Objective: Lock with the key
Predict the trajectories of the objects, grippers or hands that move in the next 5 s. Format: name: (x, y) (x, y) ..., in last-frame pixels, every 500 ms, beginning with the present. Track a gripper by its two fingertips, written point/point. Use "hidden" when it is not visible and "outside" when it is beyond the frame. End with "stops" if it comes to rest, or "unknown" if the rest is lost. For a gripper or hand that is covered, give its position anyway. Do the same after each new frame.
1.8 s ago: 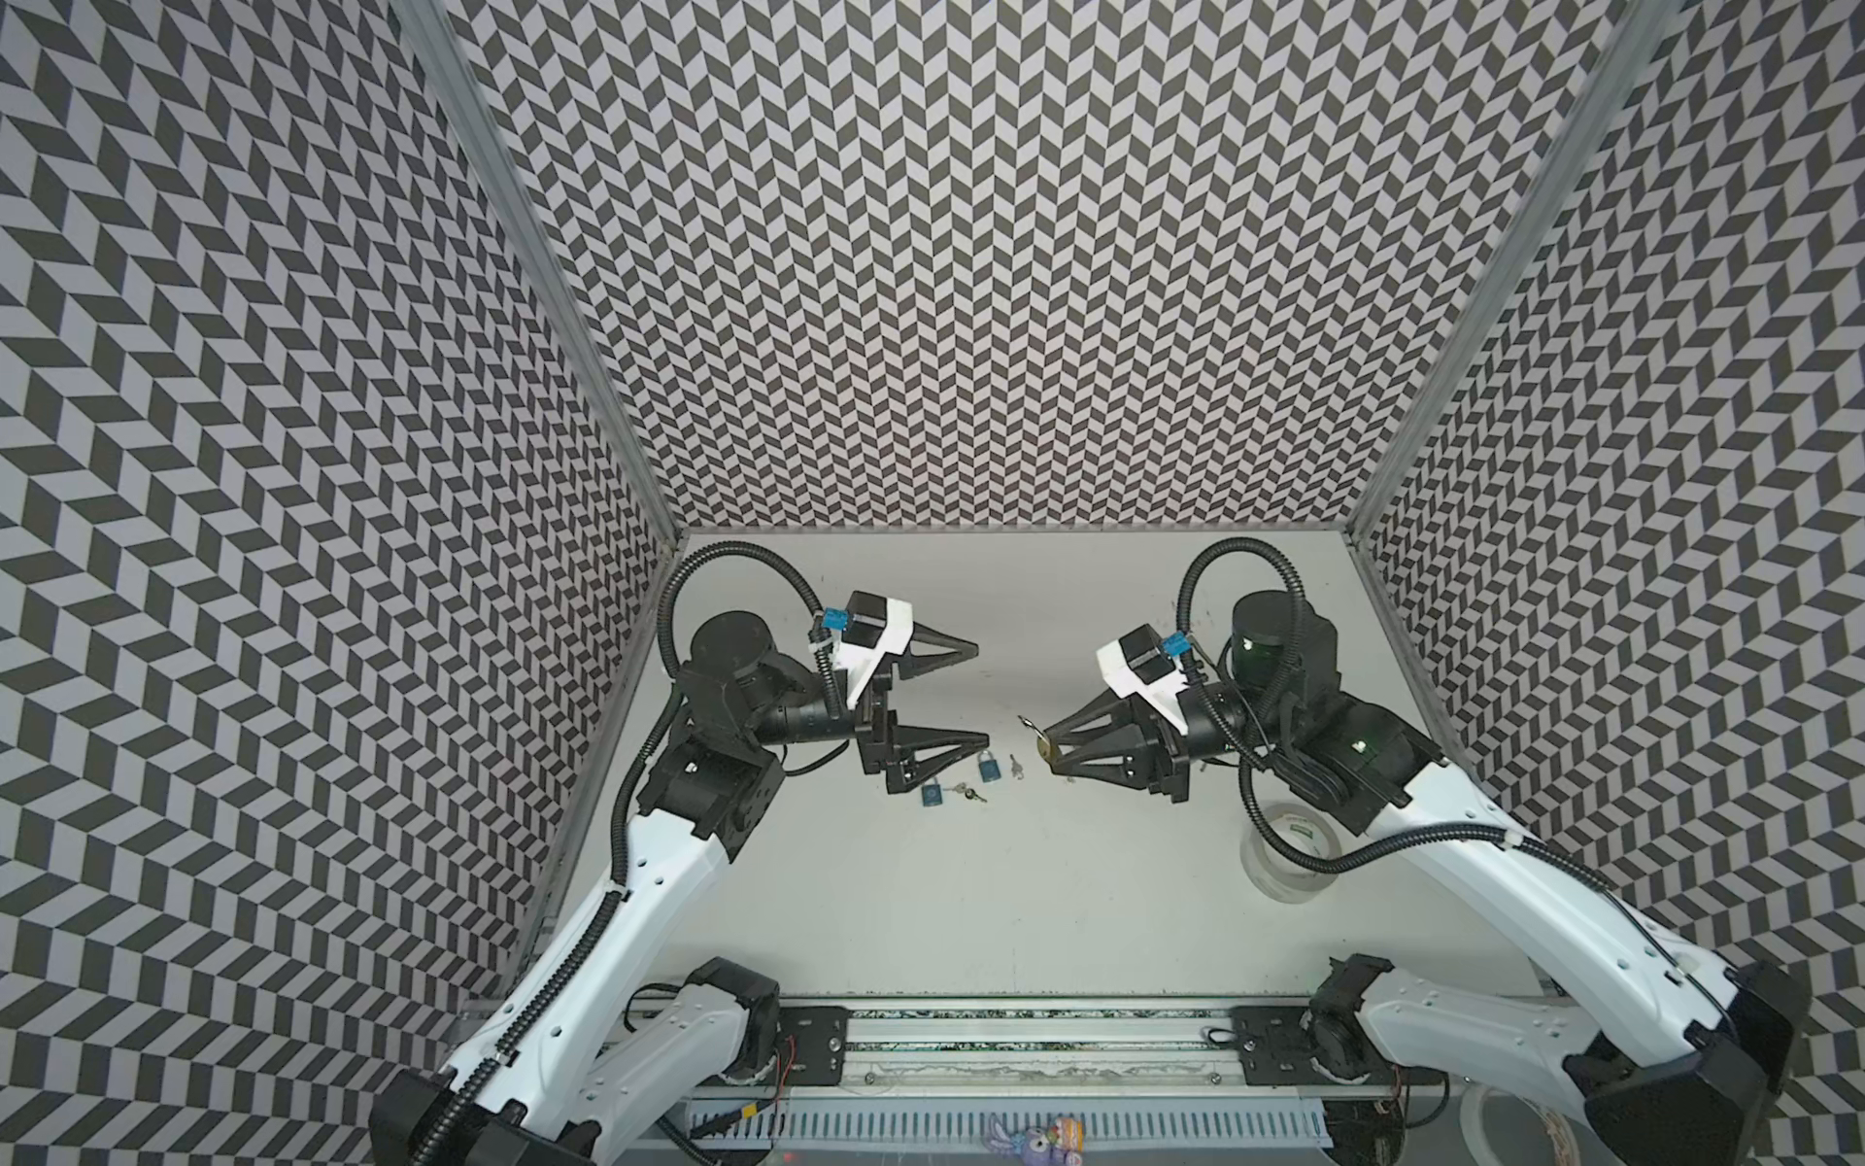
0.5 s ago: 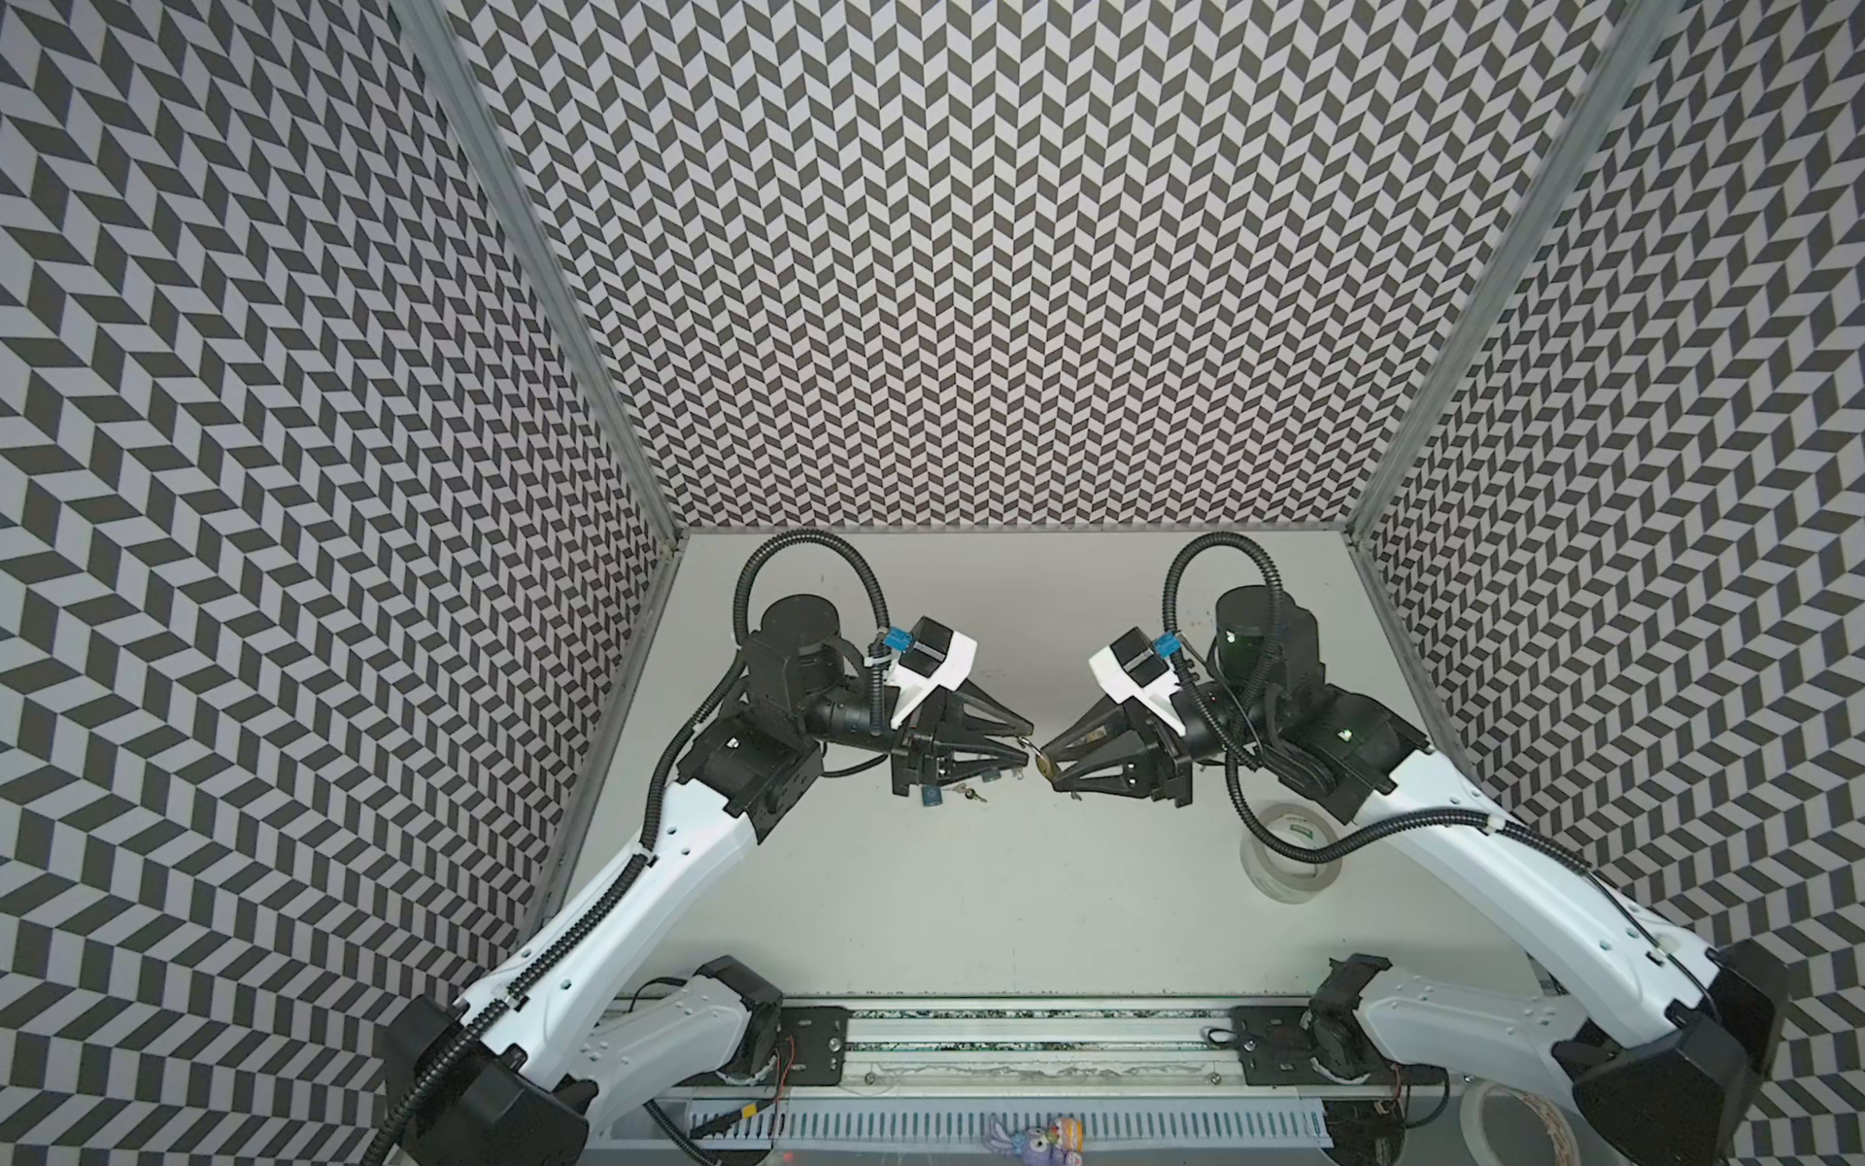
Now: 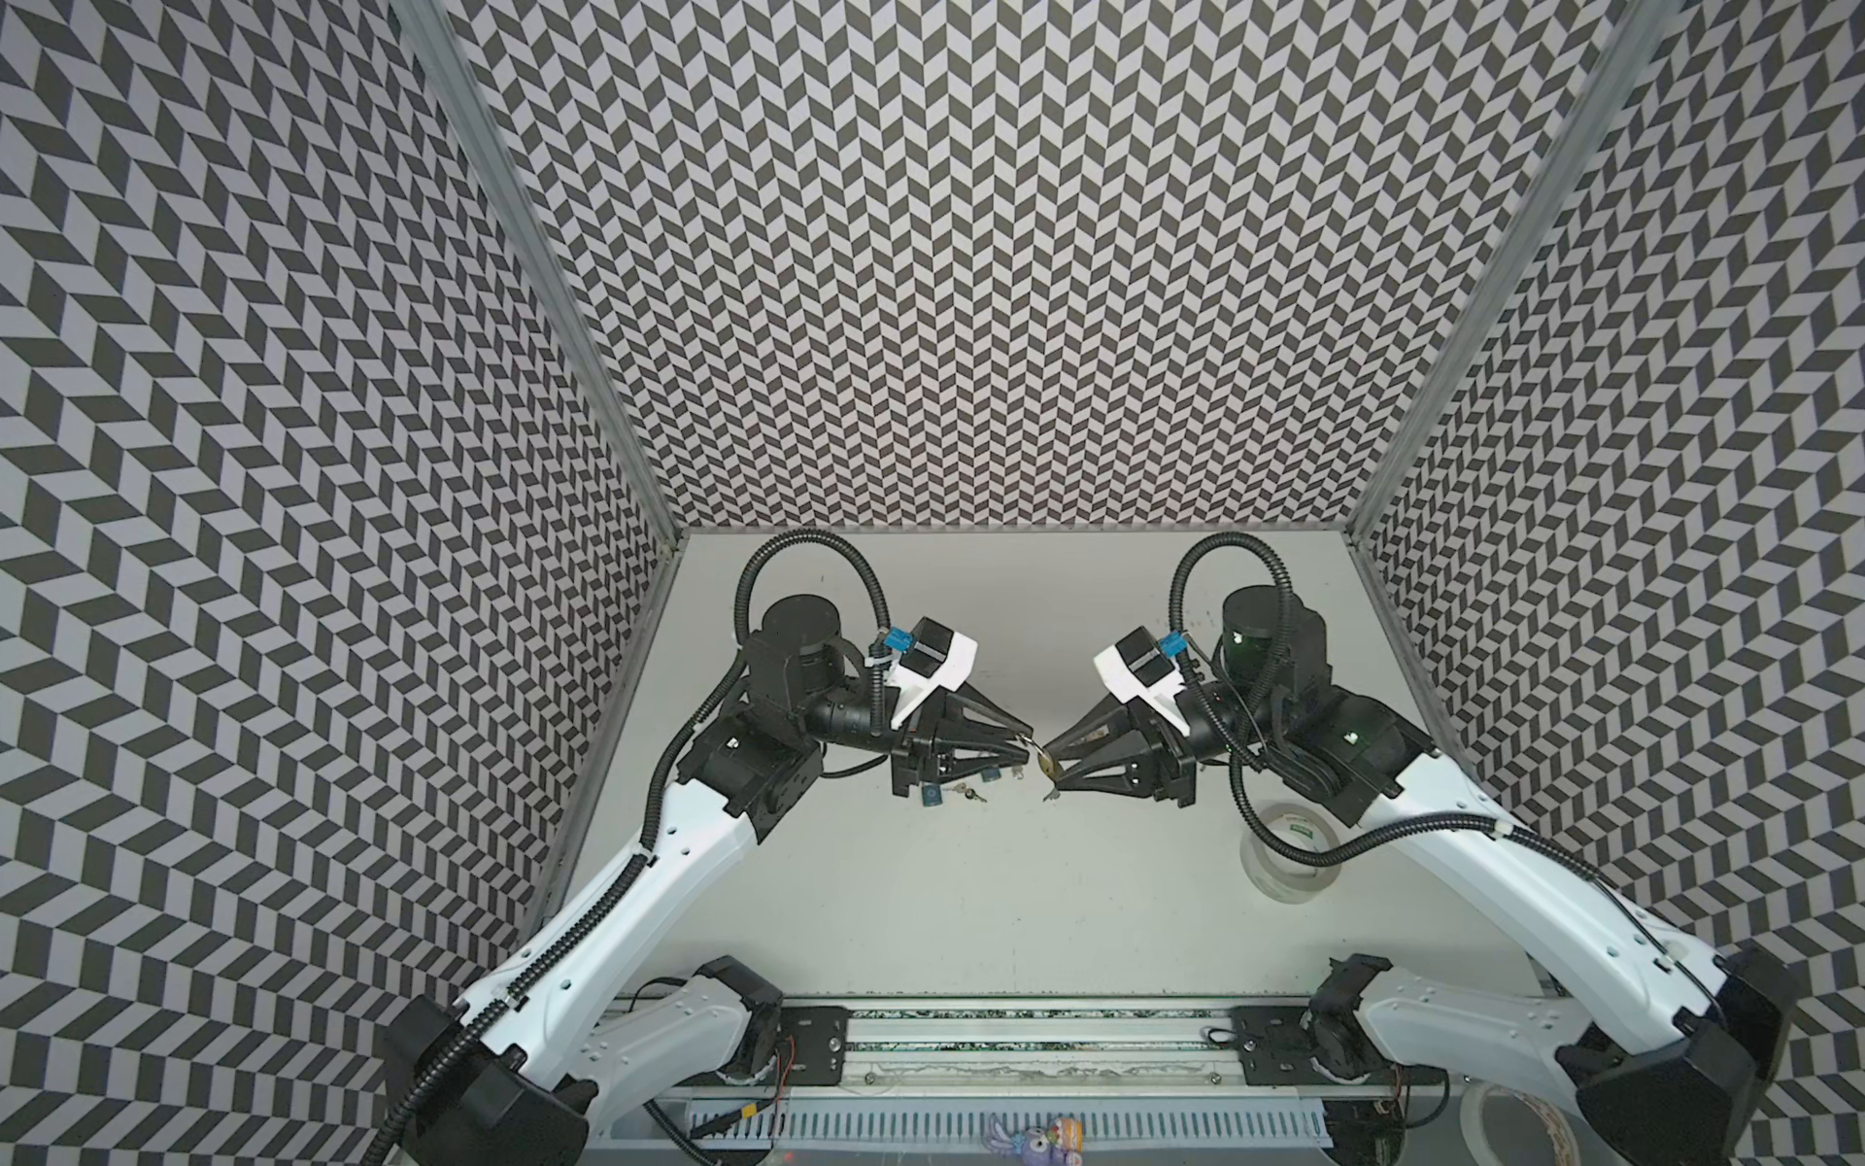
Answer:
small brass padlock: (1046, 764) (1043, 761) (1041, 758) (1043, 751) (1035, 728) (1028, 704) (1025, 687) (1023, 673) (1023, 673) (1020, 679) (1049, 682)
silver keys on ring: (1055, 787) (1064, 784) (1061, 782) (1056, 777) (1053, 755) (1052, 731) (1052, 709) (1052, 691) hidden hidden hidden
left gripper: (1035, 732)/(1029, 758) (1035, 732)/(1029, 761) (1035, 732)/(1031, 754) (1035, 732)/(1034, 745) (1026, 708)/(1026, 720) (1017, 685)/(1017, 697) (1011, 670)/(1011, 682) (1005, 659)/(1005, 670) (1005, 659)/(1005, 670) (1002, 635)/(1005, 679) (1017, 630)/(1032, 679)
right gripper: (1043, 749)/(1055, 781) (1040, 749)/(1052, 778) (1038, 749)/(1050, 778) (1040, 742)/(1051, 771) (1067, 707)/(1069, 756) (1078, 675)/(1073, 738) (1055, 656)/(1051, 717) (1035, 645)/(1033, 697) (1023, 662)/(1023, 685) (1017, 668)/(1014, 691) (1046, 668)/(1046, 691)

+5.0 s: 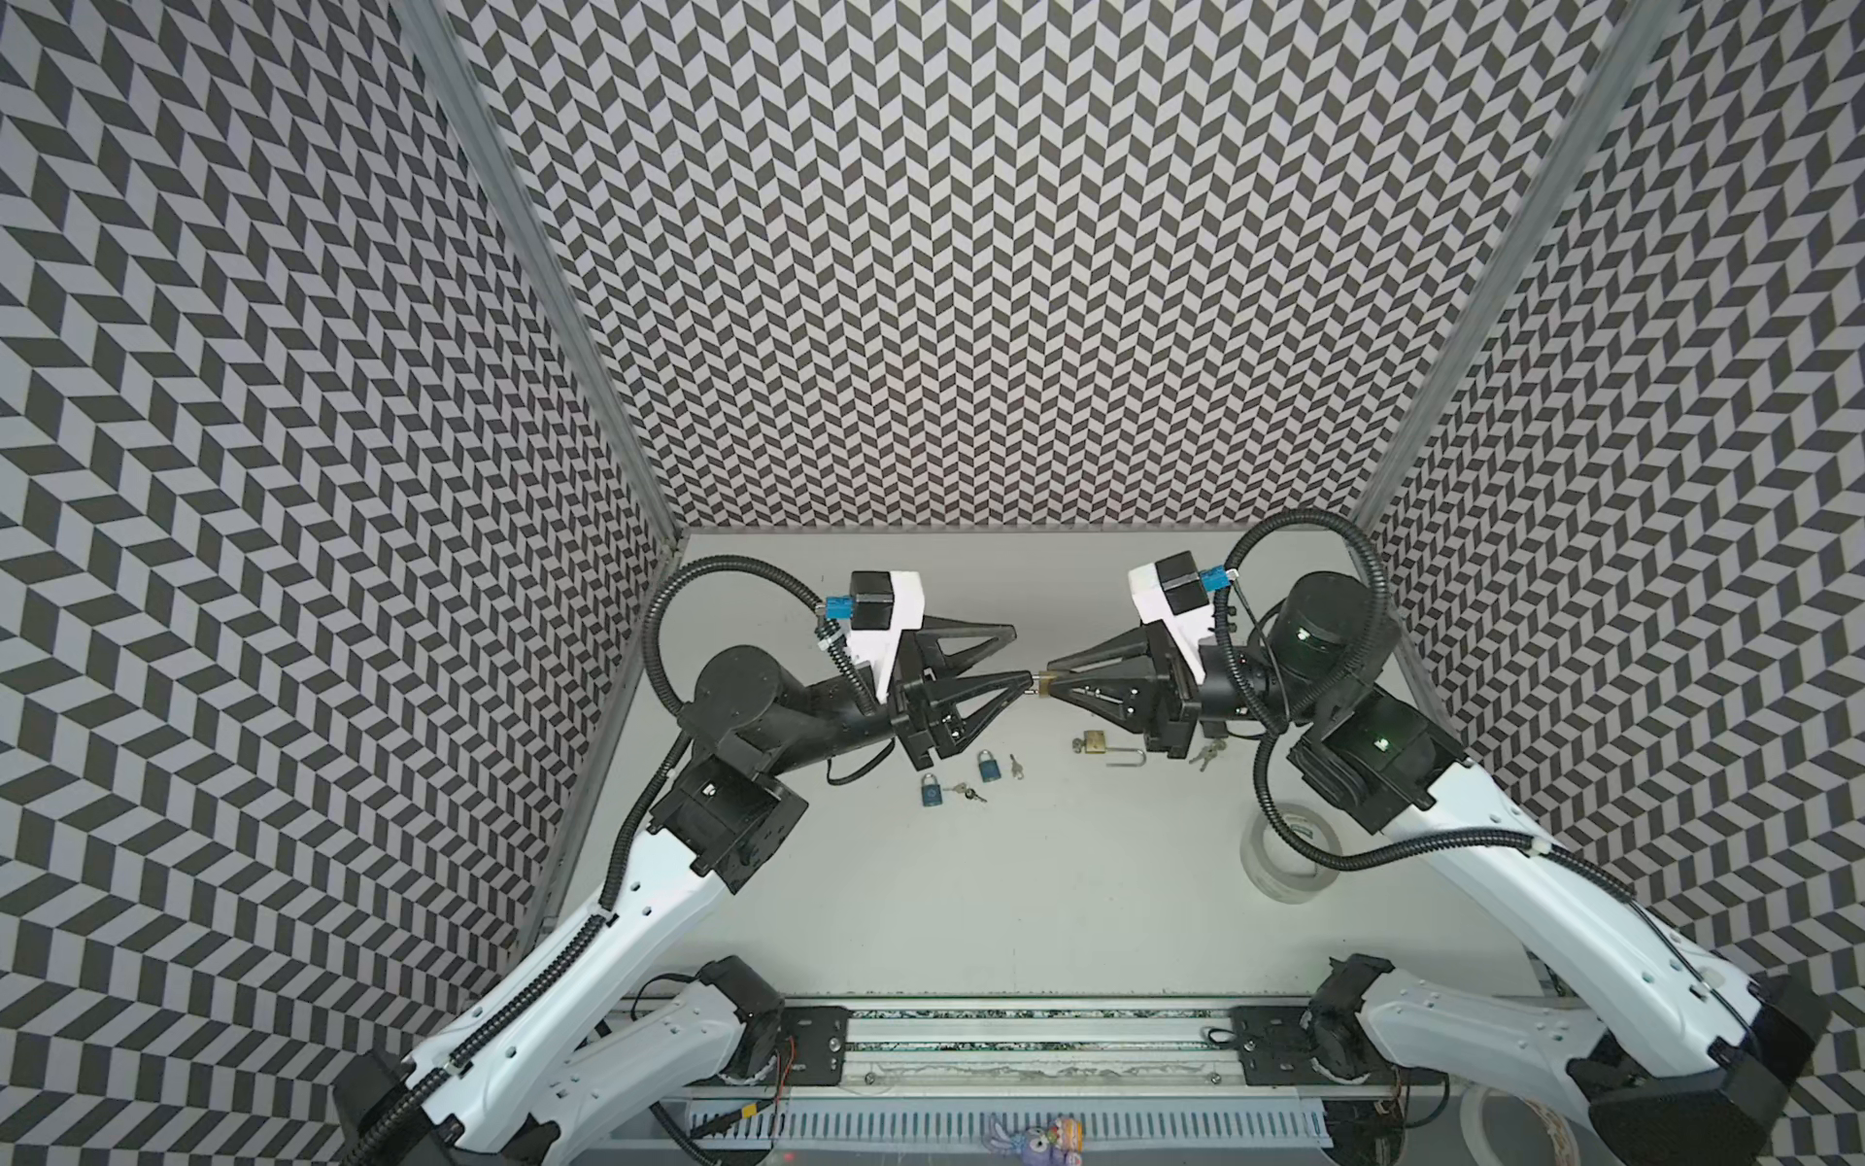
left gripper: (1017, 630)/(1032, 679) (1035, 659)/(1043, 703) (1043, 674)/(1046, 704) (1053, 684)/(1053, 699) (1055, 682)/(1056, 701) (1049, 677)/(1054, 709) (1053, 676)/(1059, 719) (1068, 686)/(1071, 721) (1067, 693)/(1067, 704) (1058, 688)/(1058, 700) (1053, 685)/(1053, 697)
right gripper: (1046, 668)/(1046, 691) (1069, 679)/(1067, 703) (1071, 679)/(1067, 703) (1071, 679)/(1065, 701) (1073, 680)/(1067, 701) (1080, 681)/(1072, 704) (1082, 684)/(1074, 708) (1080, 681)/(1077, 714) (1088, 669)/(1090, 719) (1104, 676)/(1101, 714) (1103, 686)/(1103, 698)

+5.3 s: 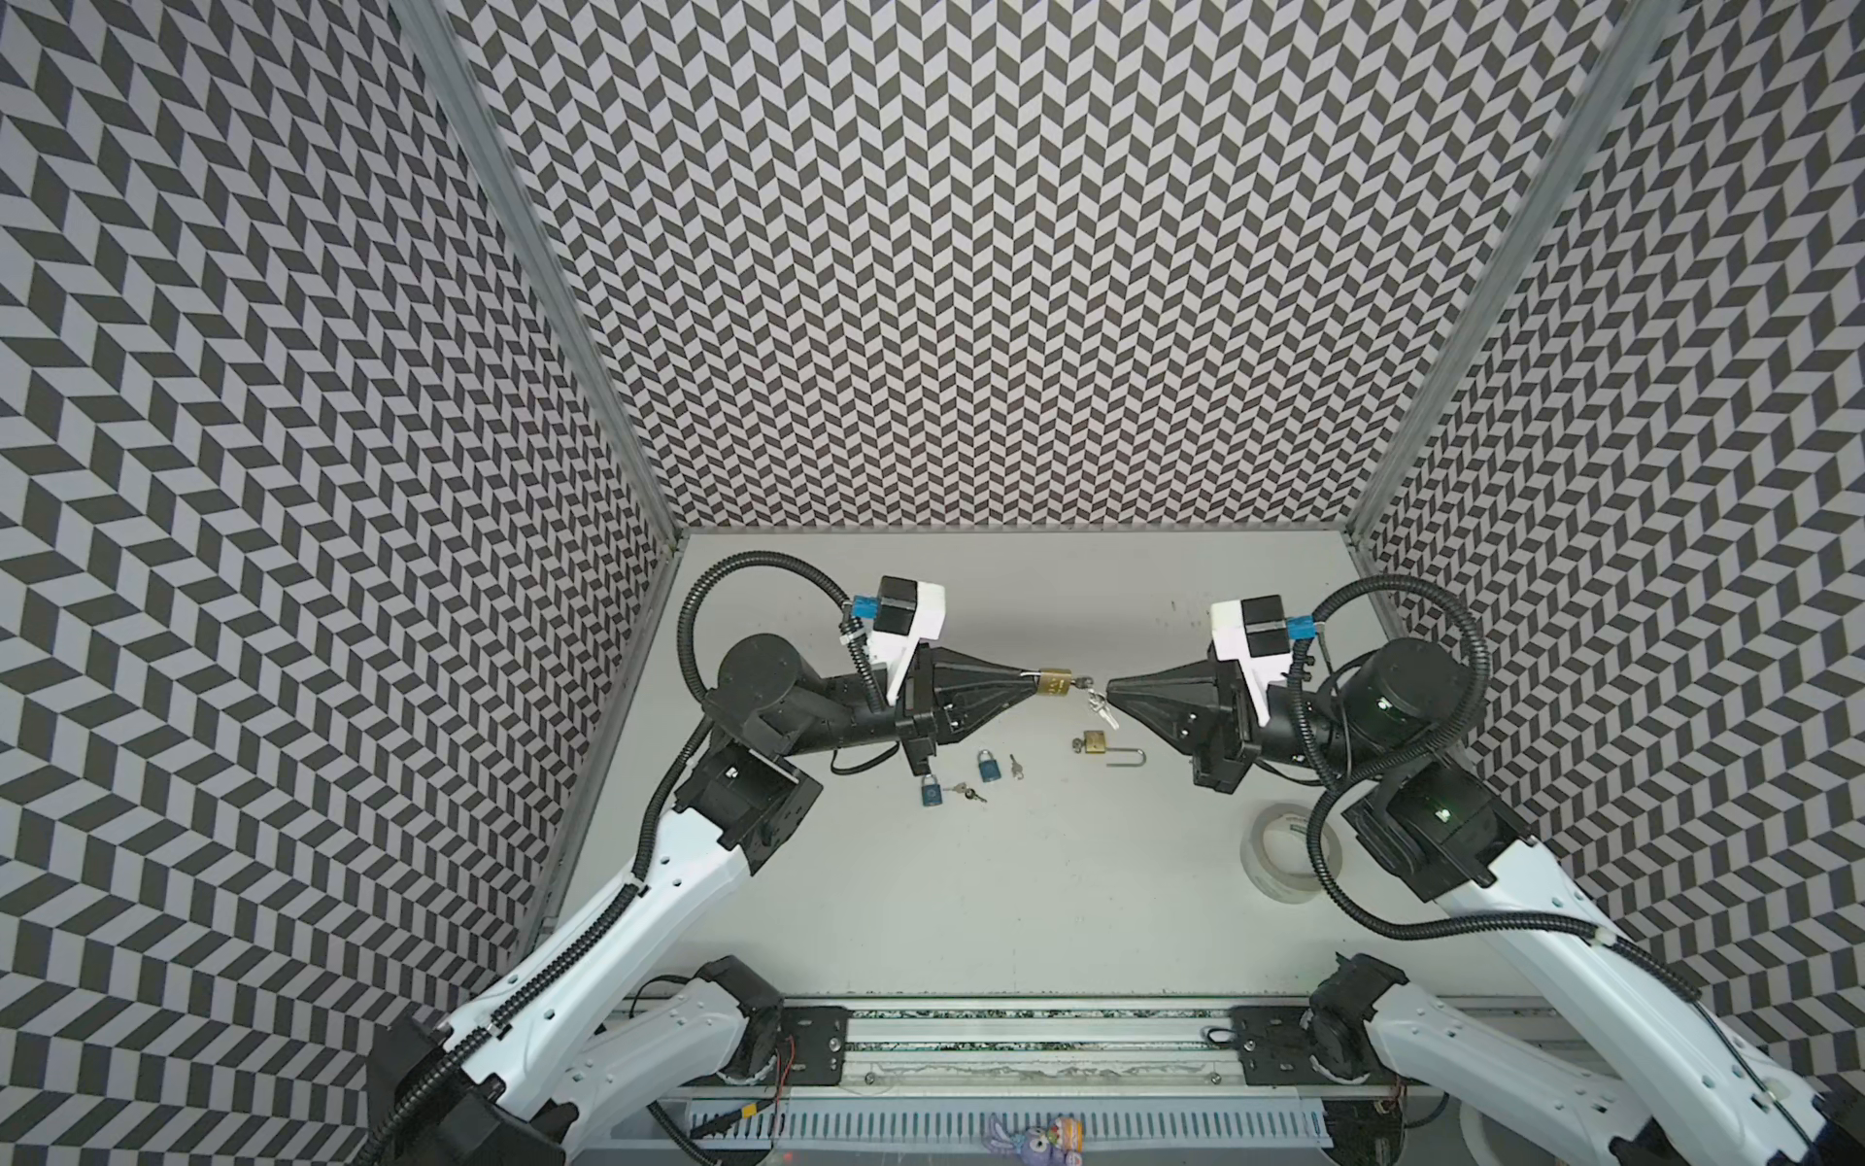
small brass padlock: (1049, 682) (1023, 673) (1058, 708) (1062, 710) (1050, 699) (1035, 667) (1043, 710) (1046, 743) (1047, 756) stops
silver keys on ring: (1093, 697) (1046, 679) (1093, 717) (1095, 717) (1099, 714) (1107, 682) (1140, 696) (1178, 705) (1178, 714) (1171, 723) (1166, 729)
left gripper: (1037, 676)/(1037, 688) (1011, 668)/(1011, 679) (1049, 703)/(1049, 711) (1053, 703)/(1053, 713) (1041, 692)/(1041, 703) (1026, 661)/(1026, 670) (1038, 702)/(1034, 710) (1046, 732)/(1037, 741) (1050, 744)/(1040, 751) (1055, 755)/(1043, 761) (1058, 732)/(1032, 740)
right gripper: (1107, 682)/(1107, 694) (1119, 662)/(1110, 708) (1087, 688)/(1090, 735) (1087, 697)/(1088, 721) (1095, 703)/(1095, 714) (1107, 676)/(1107, 688) (1140, 690)/(1140, 699) (1178, 699)/(1178, 708) (1178, 708)/(1178, 716) (1171, 717)/(1171, 726) (1166, 723)/(1166, 732)

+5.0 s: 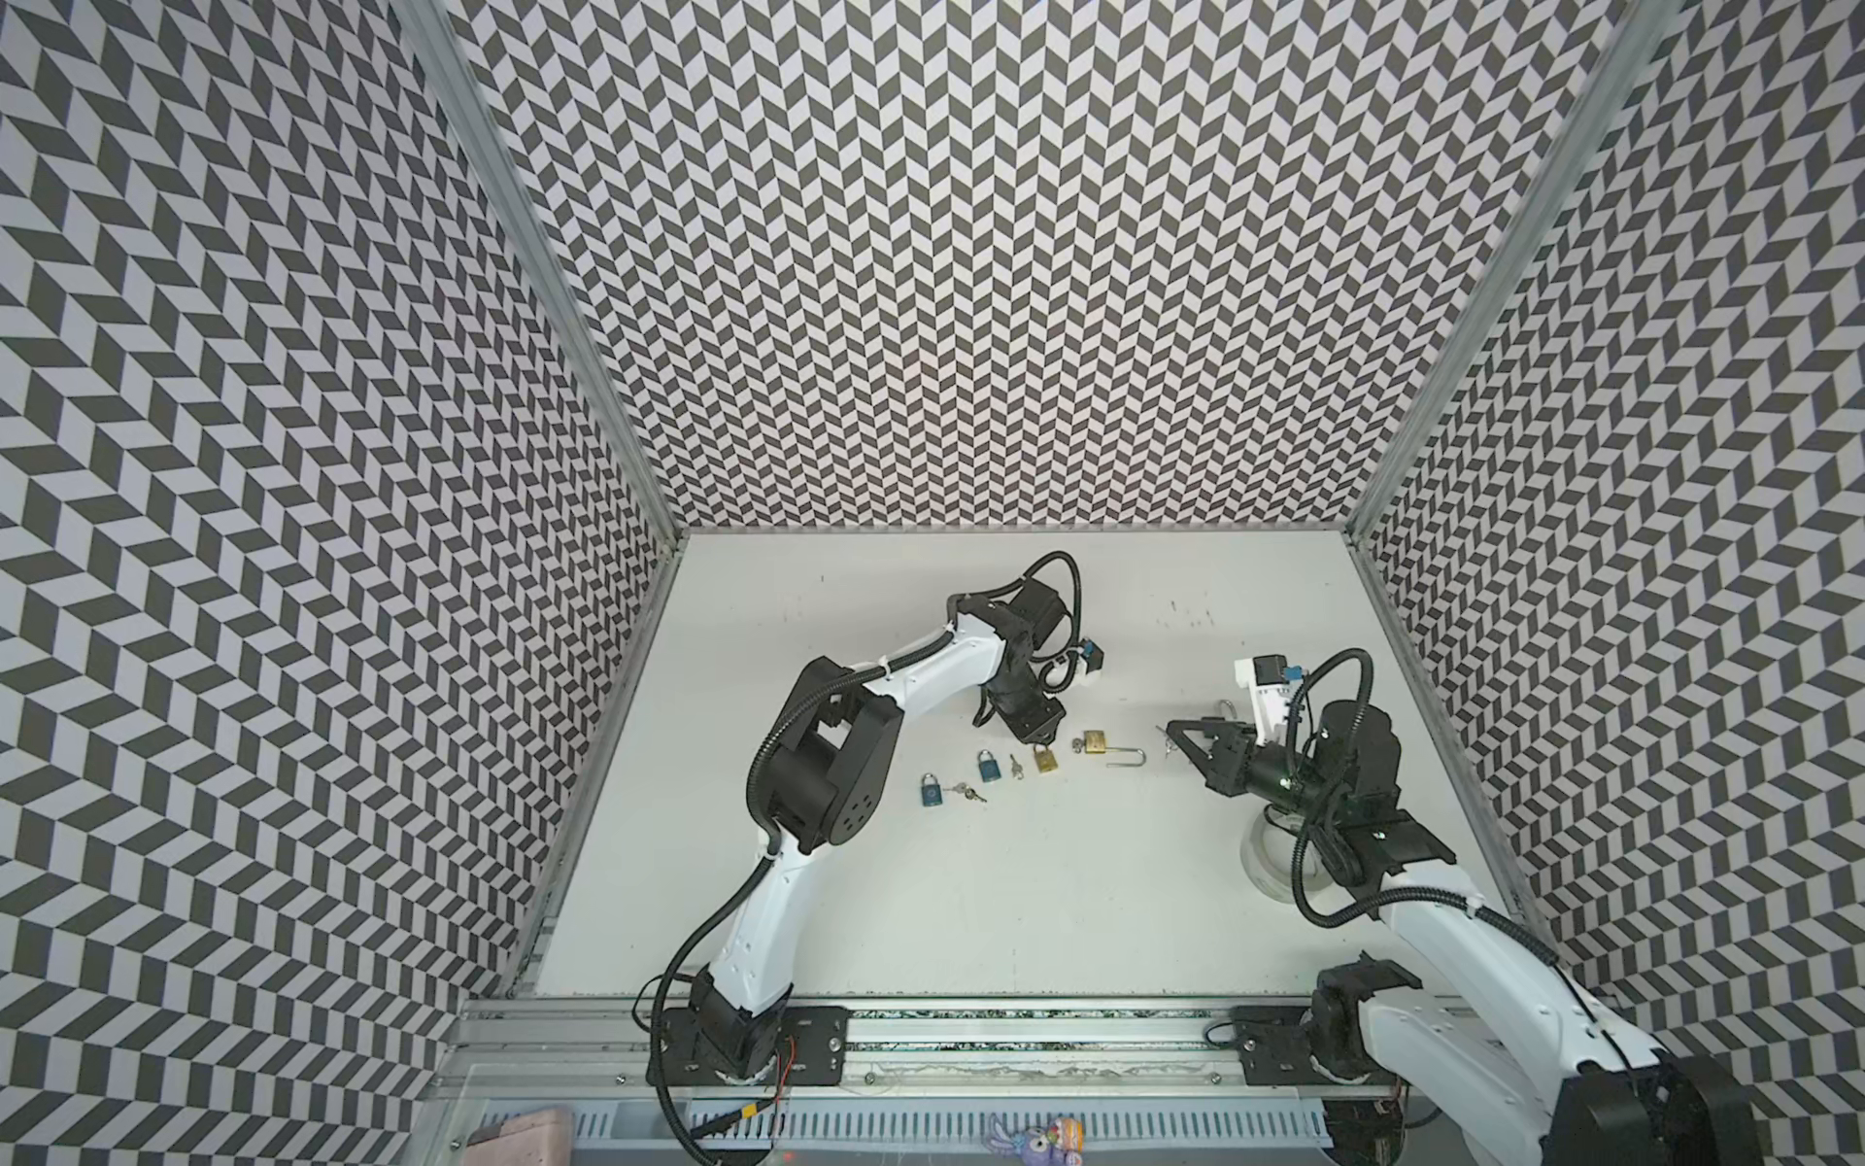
silver keys on ring: (1166, 729) (1119, 761) (1084, 772) (1064, 749) stops
left gripper: (1058, 732)/(1032, 740) (1049, 694)/(1020, 723) (1037, 726)/(1002, 775) (1043, 732)/(1008, 784) (1043, 733)/(1008, 786) (1047, 736)/(1012, 788) (1063, 742)/(1025, 792) (1039, 729)/(1007, 781) (1037, 728)/(1002, 781) (1035, 726)/(1002, 779) (991, 709)/(965, 771)
right gripper: (1166, 723)/(1166, 732) (1122, 752)/(1122, 764) (1084, 767)/(1084, 775) (1061, 743)/(1061, 752) (1056, 738)/(1062, 764) (1061, 733)/(1072, 772) (1095, 727)/(1102, 770) (1085, 718)/(1091, 760) (1076, 720)/(1082, 760) (1085, 728)/(1091, 766) (1057, 795)/(1070, 830)

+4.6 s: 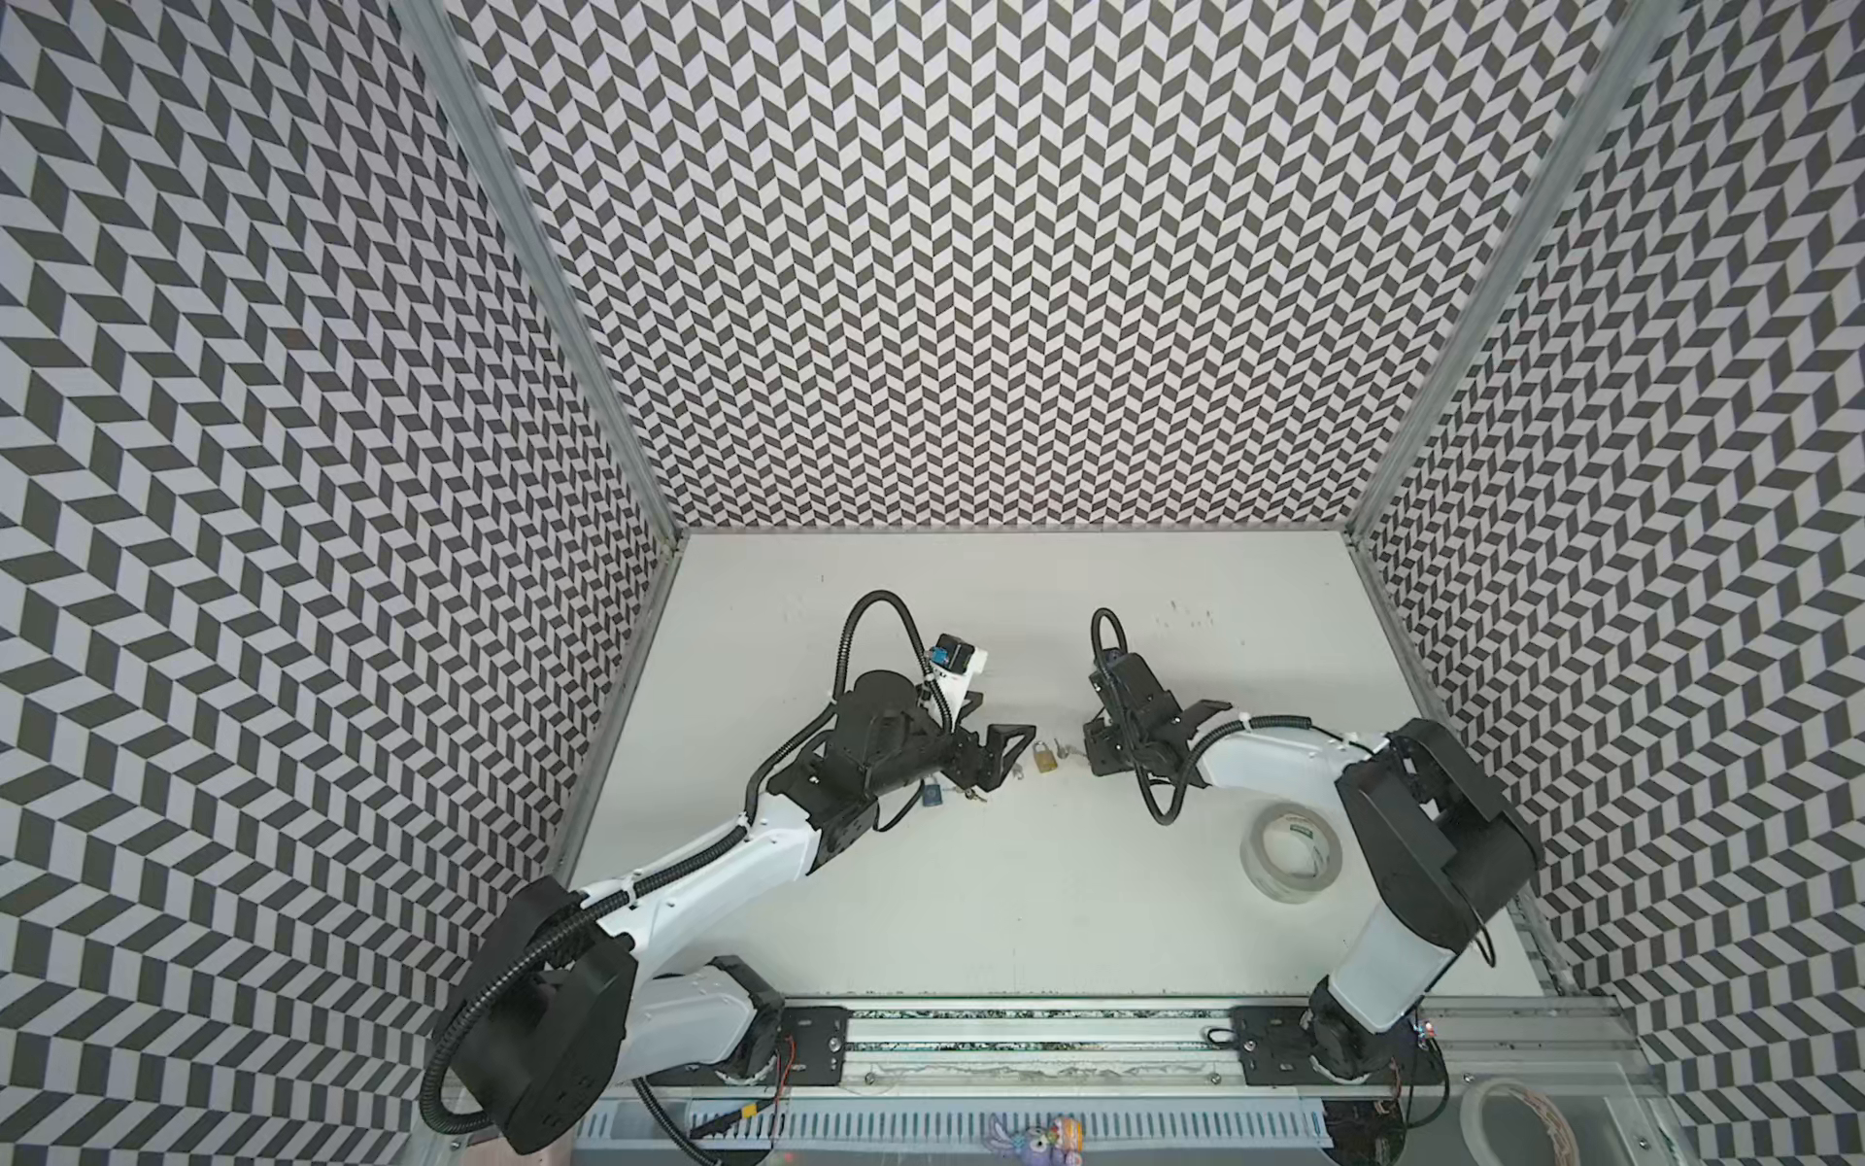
long-shackle brass padlock: hidden hidden (1043, 869) (1043, 866) hidden hidden hidden hidden (1049, 810) (1059, 728) (1065, 652)
left gripper: (1035, 726)/(1002, 778) (984, 707)/(959, 770) (952, 696)/(930, 766) (961, 715)/(935, 784) (951, 709)/(924, 773) (947, 703)/(921, 770) (944, 703)/(918, 767) (942, 697)/(915, 764) (944, 690)/(915, 757) (907, 648)/(952, 672) (931, 621)/(967, 669)
right gripper: (1087, 729)/(1093, 767) (1052, 806)/(1067, 840) (1029, 857)/(1049, 889) (1026, 850)/(1045, 887) (1034, 865)/(1041, 897) (1010, 852)/(1024, 887) (967, 865)/(982, 886) (975, 860)/(990, 879) (1024, 832)/(1039, 848) (1048, 752)/(1071, 745) (1061, 678)/(1079, 665)

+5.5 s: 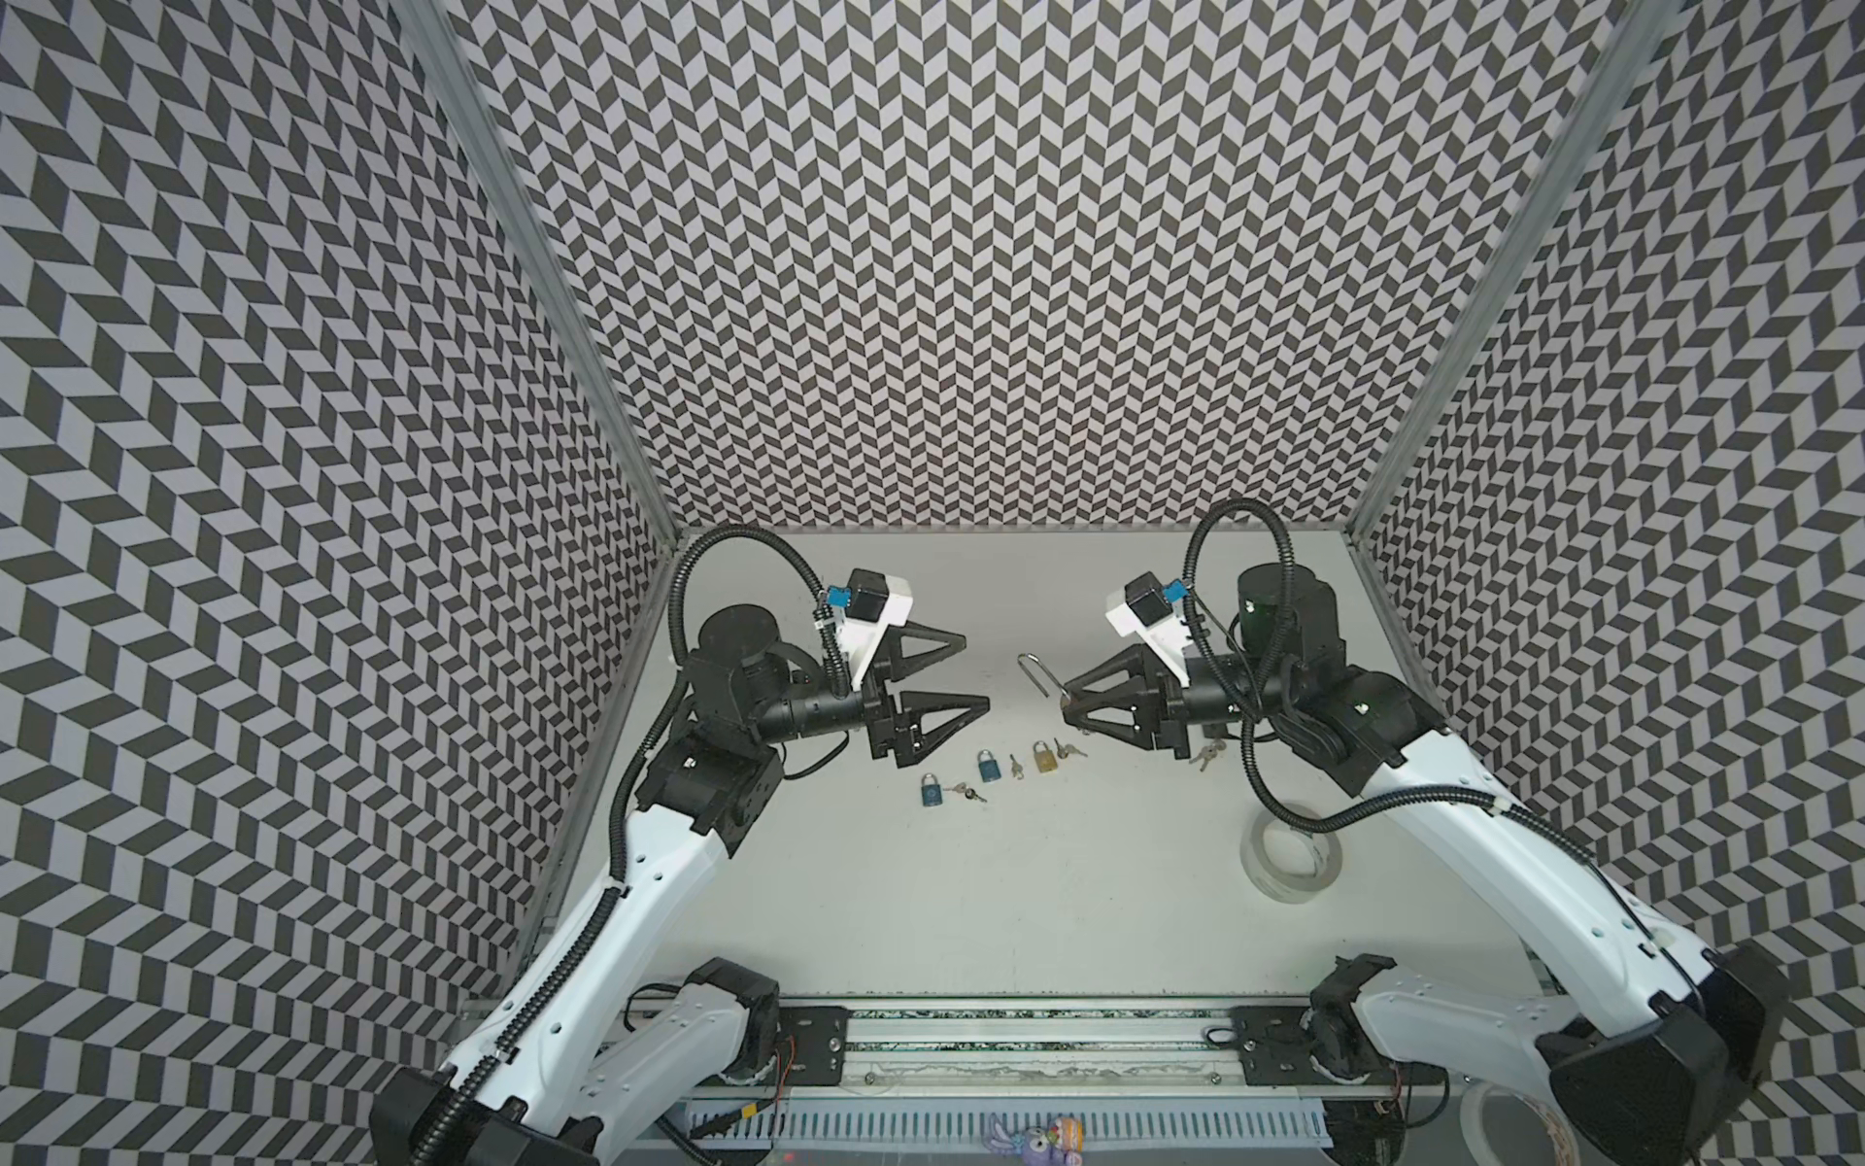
long-shackle brass padlock: (1052, 688) (1052, 729) (1052, 740) (1054, 729) (1058, 711) (1061, 700) (1063, 701) (1065, 702) (1065, 700) (1059, 690) (1052, 679)
left gripper: (968, 641)/(991, 703) (1023, 685)/(1032, 758) (1040, 705)/(1043, 761) (1047, 705)/(1047, 735) (1043, 685)/(1043, 705) (1040, 673)/(1040, 688) (1040, 672)/(1040, 688) (1040, 671)/(1040, 688) (1040, 669)/(1040, 687) (1038, 658)/(1040, 686) (1035, 644)/(1040, 688)
right gripper: (1064, 688)/(1064, 717) (1064, 726)/(1069, 755) (1061, 737)/(1069, 770) (1082, 707)/(1081, 754) (1118, 657)/(1101, 727) (1129, 635)/(1106, 712) (1104, 655)/(1089, 715) (1079, 676)/(1071, 718) (1064, 687)/(1061, 715) (1064, 680)/(1060, 704) (1064, 673)/(1058, 697)

